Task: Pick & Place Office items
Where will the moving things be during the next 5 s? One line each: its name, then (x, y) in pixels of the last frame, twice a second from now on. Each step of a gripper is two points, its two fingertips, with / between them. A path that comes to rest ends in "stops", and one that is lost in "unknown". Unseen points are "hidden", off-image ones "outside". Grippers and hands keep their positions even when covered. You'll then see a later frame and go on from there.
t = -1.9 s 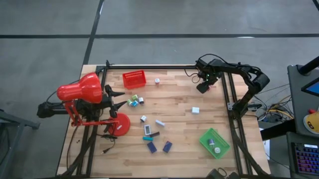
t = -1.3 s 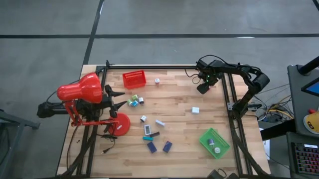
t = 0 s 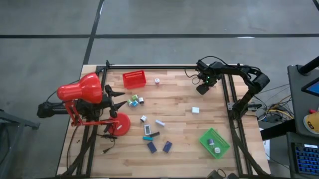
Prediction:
robot's right gripper: (205, 90)/(208, 87) (208, 91)/(212, 88) (210, 93)/(214, 91) (208, 105)/(212, 103) (209, 120)/(214, 118) (211, 135)/(217, 133) (212, 141)/(217, 138) (212, 140)/(217, 137) (209, 140)/(214, 137) stops

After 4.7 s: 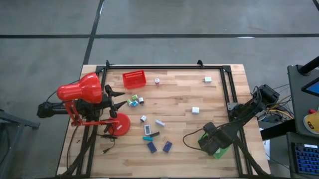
robot's right gripper: (208, 140)/(213, 137) (207, 140)/(213, 137) (206, 141)/(215, 136) (204, 140)/(214, 136) (211, 117)/(221, 114) (203, 101)/(210, 92) (198, 108)/(201, 97) (197, 112)/(198, 102) (195, 114)/(196, 104) (195, 116)/(196, 106) (194, 115)/(195, 107)

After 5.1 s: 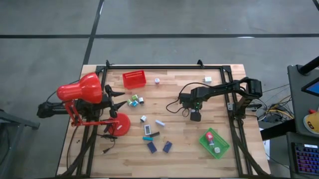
robot's right gripper: (194, 115)/(195, 107) (195, 114)/(195, 109) (195, 114)/(195, 108) (197, 111)/(200, 106) (202, 115)/(206, 112) (208, 131)/(213, 129) (211, 139)/(218, 138) (209, 144)/(215, 142) (210, 145)/(215, 143) (208, 146)/(214, 143) (207, 146)/(216, 143)

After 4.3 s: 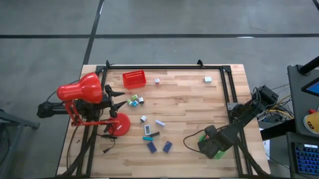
robot's right gripper: (209, 145)/(215, 143) (208, 146)/(215, 143) (207, 146)/(216, 143) (206, 144)/(215, 141) (207, 125)/(216, 122) (205, 102)/(212, 96) (205, 93)/(209, 85) (208, 91)/(210, 84) (208, 89)/(210, 81) (206, 84)/(206, 76) (205, 84)/(206, 77)

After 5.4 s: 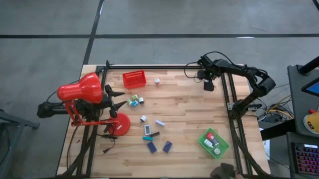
white and green rectangular stamp: (208, 80) (208, 80) hidden hidden hidden hidden (205, 86) (203, 91) hidden hidden hidden
robot's right gripper: (206, 85)/(206, 77) (206, 86)/(207, 79) (206, 86)/(207, 79) (206, 85)/(207, 81) (206, 84)/(207, 81) (205, 83)/(206, 80) (203, 86)/(204, 84) (200, 93)/(202, 90) (208, 115)/(211, 112) (219, 134)/(222, 133) (220, 144)/(224, 143)

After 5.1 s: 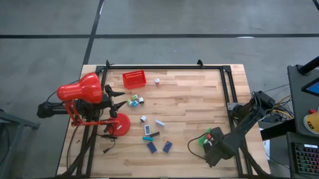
robot's right gripper: (220, 145)/(223, 144) (218, 143)/(222, 141) (217, 141)/(220, 140) (216, 141)/(220, 138) (215, 141)/(220, 138) (214, 143)/(220, 139) (213, 138)/(219, 135) (198, 111)/(204, 106) (186, 104)/(191, 98) (177, 100)/(179, 93) (172, 91)/(175, 86)

